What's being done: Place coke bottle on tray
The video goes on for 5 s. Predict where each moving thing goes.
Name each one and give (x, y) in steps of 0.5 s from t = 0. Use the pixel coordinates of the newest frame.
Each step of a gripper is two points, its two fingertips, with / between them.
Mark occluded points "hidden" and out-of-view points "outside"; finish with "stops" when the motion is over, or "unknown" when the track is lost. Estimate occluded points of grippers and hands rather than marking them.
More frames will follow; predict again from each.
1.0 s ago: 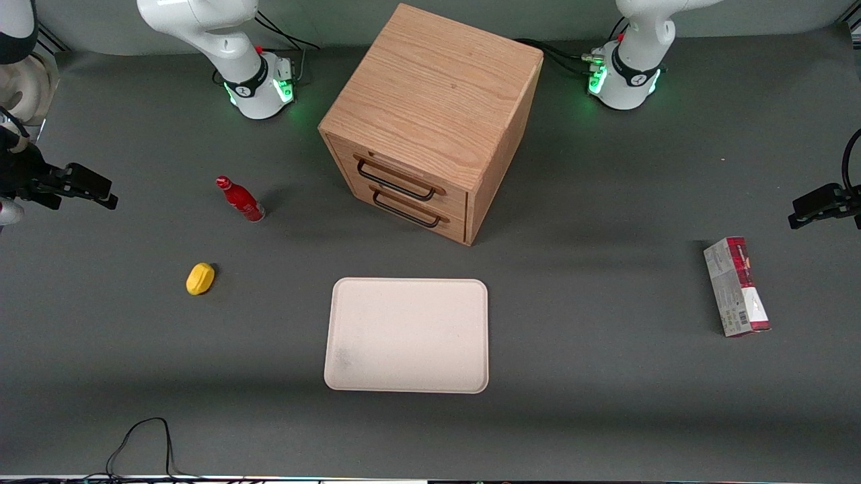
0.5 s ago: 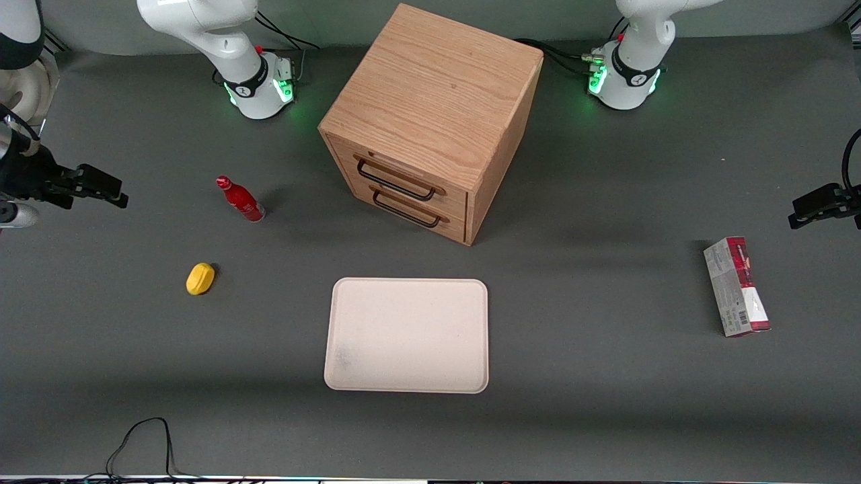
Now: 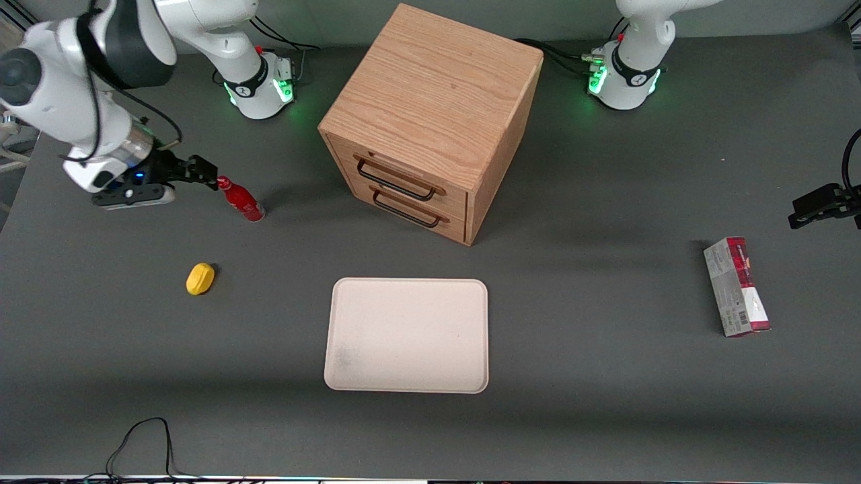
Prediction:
red coke bottle: (241, 199) (241, 199) (241, 199) (241, 199) (235, 205) (221, 228) (207, 252) (279, 301) (342, 344) (344, 352) (343, 351)
gripper: (175, 192)/(215, 187) (211, 192)/(246, 187) (211, 189)/(247, 183) (223, 189)/(238, 186) (215, 192)/(227, 191) (162, 197)/(177, 196) (148, 226)/(166, 223) (252, 302)/(269, 300) (329, 335)/(344, 334) (329, 344)/(346, 342) (313, 353)/(356, 348)

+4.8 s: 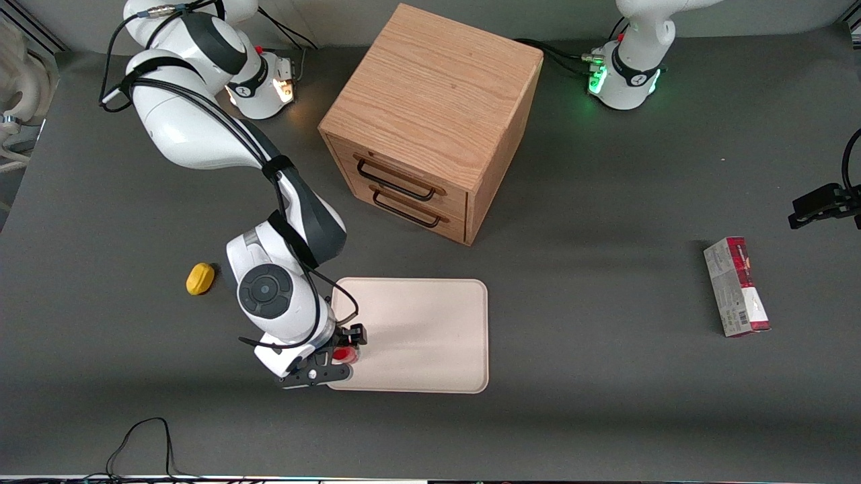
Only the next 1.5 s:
gripper: (321, 349)/(356, 345) (286, 350)/(332, 345) (193, 300)/(243, 296) (103, 224)/(152, 223)

